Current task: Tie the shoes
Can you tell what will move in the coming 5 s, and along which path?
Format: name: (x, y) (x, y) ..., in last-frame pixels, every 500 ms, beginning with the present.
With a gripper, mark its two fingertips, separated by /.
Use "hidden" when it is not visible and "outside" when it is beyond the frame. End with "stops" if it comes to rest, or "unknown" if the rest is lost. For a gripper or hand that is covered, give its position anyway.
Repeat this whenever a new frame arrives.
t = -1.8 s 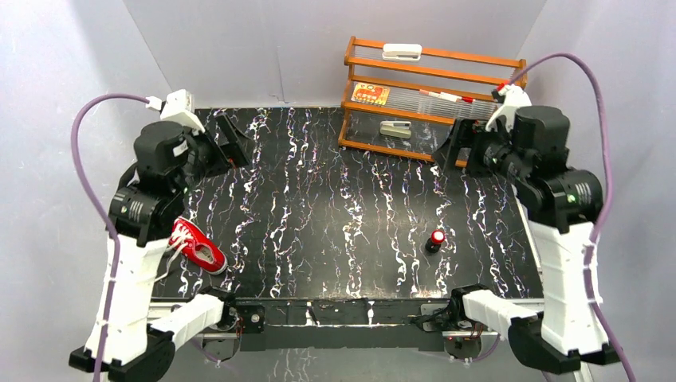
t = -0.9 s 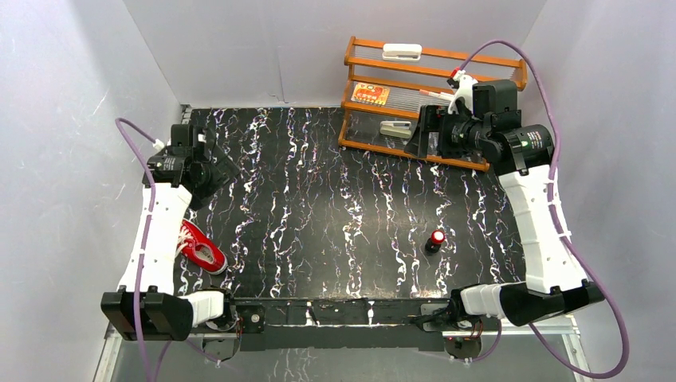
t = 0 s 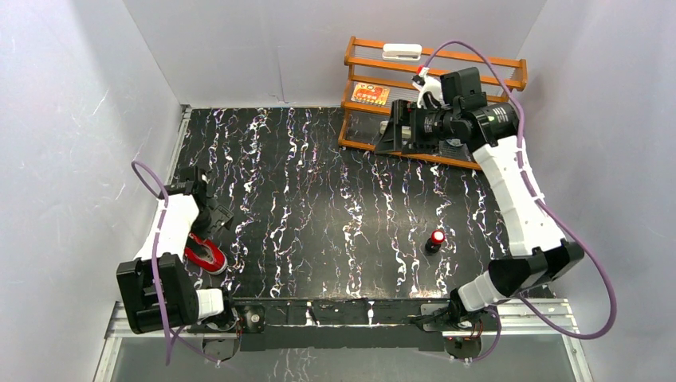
red sneaker with white laces: (195, 244) (198, 246) (216, 234) (279, 220) (336, 220) (352, 224) stops
robot's left gripper: (205, 253)/(225, 232) (222, 245)/(228, 238) (246, 235)/(246, 235) (313, 233)/(313, 233) (370, 255)/(370, 255) (351, 240)/(371, 247) (288, 225)/(312, 217) (256, 223)/(285, 212) (241, 242)/(270, 228) (244, 236)/(274, 222) (289, 233)/(312, 224)
robot's right gripper: (376, 149)/(401, 151) (370, 153)/(394, 158) (380, 152)/(406, 152) (383, 166)/(409, 167) (383, 170)/(410, 170) (388, 178)/(415, 177) (369, 198)/(393, 193) (313, 204)/(328, 194) (307, 215)/(317, 204) (310, 200)/(310, 200) (353, 156)/(353, 156)

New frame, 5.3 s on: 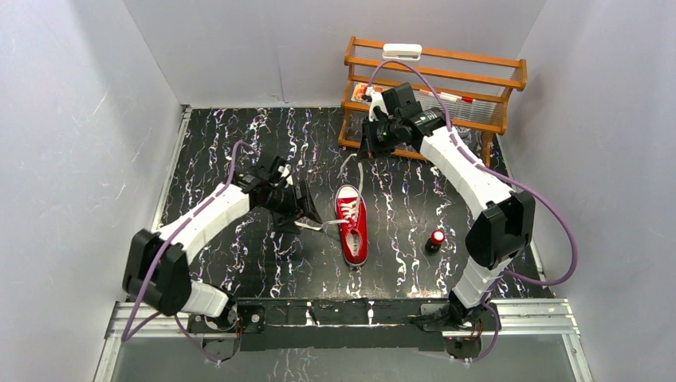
robot's left gripper: (302, 231)/(320, 222) (321, 224)/(335, 217) (322, 218)/(332, 214) (327, 230)/(334, 225) (329, 237)/(331, 236) (338, 233)/(338, 233) (332, 232)/(332, 232) (325, 232)/(326, 232) (314, 239)/(330, 241) (332, 237)/(336, 237) (332, 238)/(332, 238)
robot's right gripper: (357, 159)/(357, 159) (354, 164)/(354, 164) (356, 168)/(356, 168) (356, 169)/(356, 169) (353, 169)/(353, 169) (349, 163)/(349, 163) (337, 171)/(337, 171) (311, 197)/(311, 197) (328, 180)/(328, 180) stops

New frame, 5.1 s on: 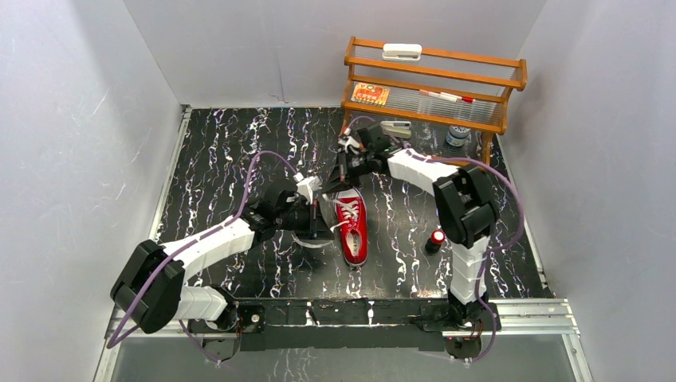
robot's left gripper: (334, 237)/(334, 237) (341, 228)/(341, 228) (342, 215)/(342, 215) (345, 209)/(345, 209) (344, 208)/(344, 208) (342, 209)/(342, 209) (348, 204)/(348, 204) (340, 201)/(340, 201) (337, 203)/(337, 203) (340, 198)/(340, 198) (341, 196)/(341, 196)
robot's right gripper: (321, 192)/(321, 192) (334, 182)/(346, 187) (356, 221)/(366, 221) (338, 230)/(345, 228) (327, 228)/(335, 226) (339, 224)/(339, 224) (358, 213)/(358, 213) (362, 201)/(367, 198) (365, 215)/(380, 211) (370, 215)/(381, 203) (369, 213)/(373, 209)

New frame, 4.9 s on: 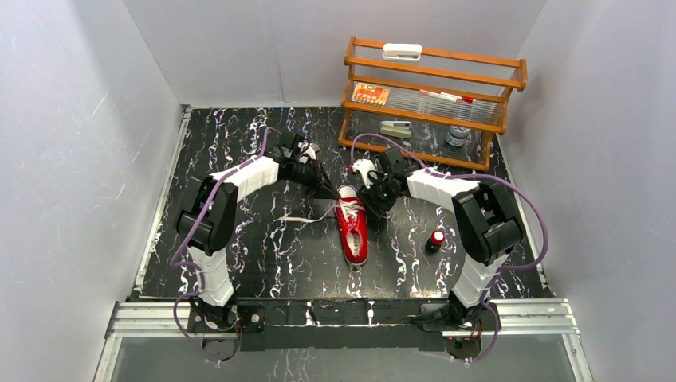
robot's left gripper: (340, 197)/(340, 197) (338, 198)/(338, 198) (322, 202)/(334, 197) (317, 208)/(333, 205) (347, 200)/(353, 203) (347, 204)/(355, 210) (348, 212)/(353, 216) (348, 214)/(348, 214) (349, 209)/(349, 209) stops
robot's right gripper: (367, 217)/(376, 206) (368, 194)/(368, 194) (354, 188)/(354, 188) (358, 193)/(358, 193) (364, 190)/(364, 190) (363, 192)/(363, 192) (360, 191)/(360, 191) (354, 195)/(354, 195) (348, 199)/(348, 199) (347, 208)/(347, 208) (349, 216)/(349, 216)

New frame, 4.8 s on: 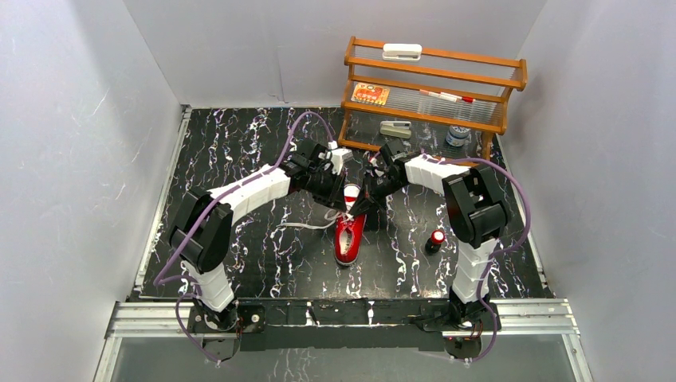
robot's left gripper: (344, 209)/(346, 209) (336, 208)/(344, 210) (342, 225)/(348, 225) (348, 225)/(348, 225) (360, 228)/(360, 228) (372, 220)/(372, 220) (353, 215)/(364, 219) (317, 220)/(330, 226) (333, 219)/(340, 227) (322, 235)/(322, 235) (312, 245)/(312, 245)
robot's right gripper: (349, 216)/(349, 216) (347, 214)/(347, 214) (347, 214)/(347, 214) (347, 214)/(348, 214) (357, 209)/(371, 215) (352, 216)/(364, 221) (369, 222)/(369, 222) (369, 220)/(369, 220) (368, 219)/(368, 219) (388, 226)/(388, 226) (406, 228)/(406, 228)

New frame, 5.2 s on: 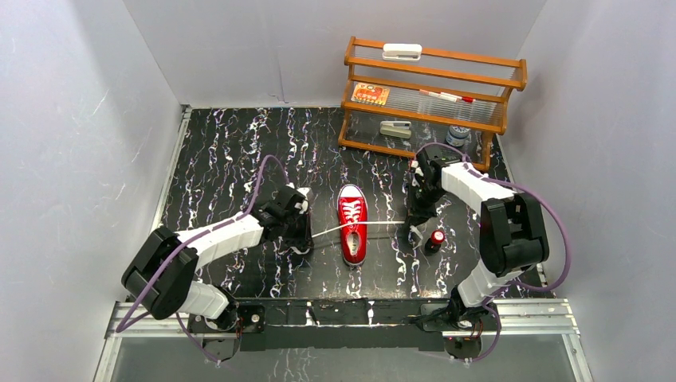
robot's left gripper: (312, 245)/(312, 245) (312, 245)/(312, 245) (318, 239)/(329, 242) (326, 234)/(333, 236) (335, 220)/(335, 220) (348, 211)/(348, 211) (344, 220)/(344, 220) (331, 225)/(331, 225) (321, 235)/(321, 235) (337, 221)/(337, 221) (345, 214)/(345, 214)
robot's right gripper: (407, 228)/(407, 228) (404, 224)/(404, 224) (397, 223)/(397, 223) (395, 223)/(395, 223) (395, 223)/(395, 223) (374, 195)/(374, 195) (357, 179)/(357, 179) (384, 204)/(384, 204) (402, 226)/(402, 226) (395, 209)/(395, 209) (363, 186)/(363, 186)

